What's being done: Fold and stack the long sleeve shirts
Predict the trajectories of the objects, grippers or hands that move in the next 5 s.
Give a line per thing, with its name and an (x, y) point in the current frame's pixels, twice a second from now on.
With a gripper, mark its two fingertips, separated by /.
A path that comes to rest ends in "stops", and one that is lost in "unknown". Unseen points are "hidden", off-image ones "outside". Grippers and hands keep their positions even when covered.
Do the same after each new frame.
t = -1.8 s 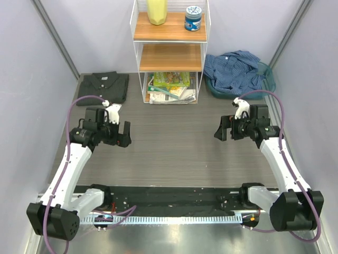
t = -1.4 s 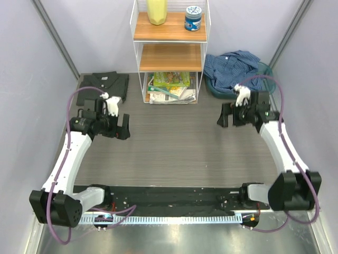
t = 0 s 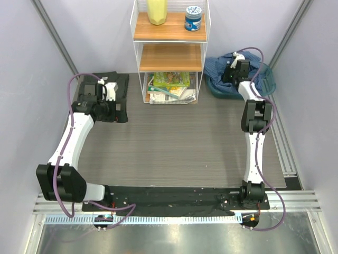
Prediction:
blue checked long sleeve shirt: (234, 73) (263, 43) (261, 59) (242, 99) (224, 140) (217, 155) (182, 150) (163, 149) (161, 150) (187, 147) (220, 145)
robot's left gripper: (110, 118)/(127, 119) (109, 113)/(127, 114) (107, 111)/(125, 112) (109, 114)/(127, 115) (121, 120)/(136, 127) (168, 140)/(170, 155) (133, 140)/(133, 140) (109, 152)/(109, 153) (111, 148)/(111, 148) (110, 143)/(110, 143) (161, 176)/(157, 187)
robot's right gripper: (222, 77)/(226, 78) (266, 22)/(267, 22) outside (208, 46)/(208, 46) (234, 95)/(257, 94) (227, 125)/(247, 115) (229, 141)/(241, 131) (206, 155)/(215, 143) (177, 149)/(182, 133) (207, 131)/(208, 131) (274, 94)/(274, 94)

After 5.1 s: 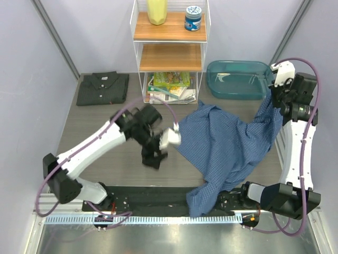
blue checked long sleeve shirt: (227, 149) (226, 149) (215, 150) (207, 152) (204, 152) (189, 158) (182, 160) (186, 153) (185, 158) (181, 156) (180, 165)
robot's left gripper: (160, 155)/(159, 169) (177, 131)/(180, 140) (152, 151)/(152, 151) (128, 153)/(130, 162) (160, 125)/(167, 134) (125, 164)/(126, 165) (131, 126)/(139, 135) (145, 132)/(145, 132) (151, 129)/(156, 134) (138, 128)/(138, 128) (120, 165)/(120, 175)
robot's right gripper: (274, 95)/(275, 95) (265, 97)/(265, 97) (262, 95)/(263, 95) (219, 101)/(219, 101) (225, 97)/(225, 97) (229, 103)/(230, 102) (224, 107)/(224, 107) (226, 75)/(226, 75) (227, 93)/(227, 93) (238, 91)/(239, 90) (225, 139)/(225, 139)

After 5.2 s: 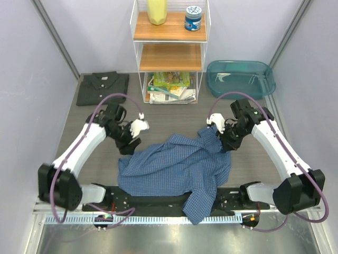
blue checked long sleeve shirt: (180, 169) (180, 169) (181, 168) (181, 168) (180, 168) (180, 168) (180, 167) (180, 162) (176, 156) (170, 157) (168, 158)
robot's left gripper: (130, 144)/(134, 154) (152, 141)/(159, 146) (151, 136)/(156, 140) (154, 144)/(155, 144) (132, 163)/(132, 171) (132, 140)/(135, 153) (163, 131)/(159, 143) (147, 132)/(147, 133) (120, 140)/(120, 140) (116, 125)/(116, 126) (114, 122)/(114, 122)
robot's right gripper: (224, 150)/(224, 150) (223, 142)/(224, 142) (231, 130)/(231, 130) (231, 130)/(231, 130) (235, 133)/(235, 133) (232, 143)/(232, 143) (240, 144)/(240, 143) (248, 117)/(248, 117) (203, 99)/(203, 99) (190, 95)/(190, 95) (177, 118)/(186, 107)

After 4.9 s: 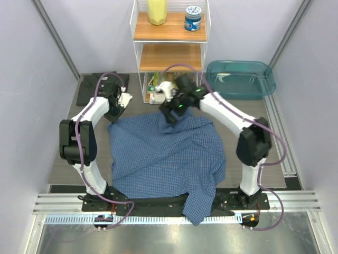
robot's left gripper: (114, 122)/(114, 122) (116, 124)/(116, 124) (117, 125)/(117, 125) (117, 126)/(117, 126) (118, 128)/(118, 128) (118, 128)/(118, 128) (118, 128)/(118, 128) (118, 128)/(118, 128) (117, 129)/(117, 129) (118, 129)/(118, 129) (119, 127)/(119, 127)
robot's right gripper: (168, 121)/(176, 109) (203, 115)/(209, 109) (197, 117)/(200, 107) (183, 110)/(189, 103) (182, 115)/(191, 115) (180, 105)/(181, 105) (180, 105)/(188, 108) (180, 106)/(180, 106) (184, 76)/(184, 76) (180, 159)/(178, 148) (198, 126)/(201, 114)

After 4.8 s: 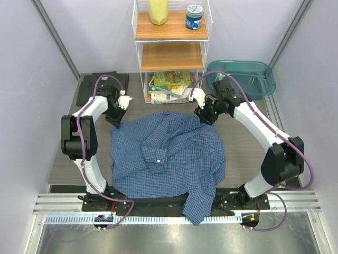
blue checked long sleeve shirt: (168, 159) (168, 159) (170, 150) (171, 142) (177, 134) (205, 129) (243, 157) (248, 152) (237, 143) (238, 137) (239, 136)
robot's left gripper: (119, 127)/(119, 127) (119, 127)/(119, 127) (119, 127)/(119, 127) (113, 123)/(113, 123) (103, 96)/(103, 96) (79, 83)/(79, 83) (27, 101)/(27, 101) (129, 121)/(137, 131) (175, 139)/(182, 154) (195, 154)/(203, 165) (207, 158)/(213, 167)
robot's right gripper: (200, 122)/(203, 115) (193, 123)/(193, 109) (190, 127)/(188, 118) (197, 104)/(197, 104) (231, 61)/(231, 61) (285, 50)/(285, 50) outside (260, 82)/(260, 82) (275, 75)/(276, 75) (274, 66)/(274, 66) (273, 63)/(274, 63)

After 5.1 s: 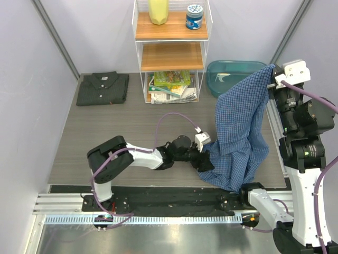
blue checked long sleeve shirt: (239, 136) (216, 129) (194, 121) (180, 124) (180, 145) (180, 166) (179, 168) (178, 168) (177, 168) (176, 166) (175, 165)
robot's left gripper: (209, 159)/(215, 167) (205, 152)/(205, 152) (133, 98)/(133, 98) (70, 105)/(71, 105) (56, 100)/(56, 100) (119, 115)/(119, 115) (129, 112)/(129, 112) (113, 110)/(121, 118) (116, 145)/(123, 151) (109, 145)/(117, 150) (112, 133)/(122, 140)
robot's right gripper: (273, 63)/(274, 63) (277, 63)/(277, 63) (270, 59)/(270, 59) (286, 75)/(287, 75) (323, 98)/(324, 97) (235, 102)/(236, 102) (225, 103)/(225, 103) (237, 108)/(250, 98) (236, 151)/(241, 146) (236, 139)/(242, 134) (199, 148)/(204, 136)

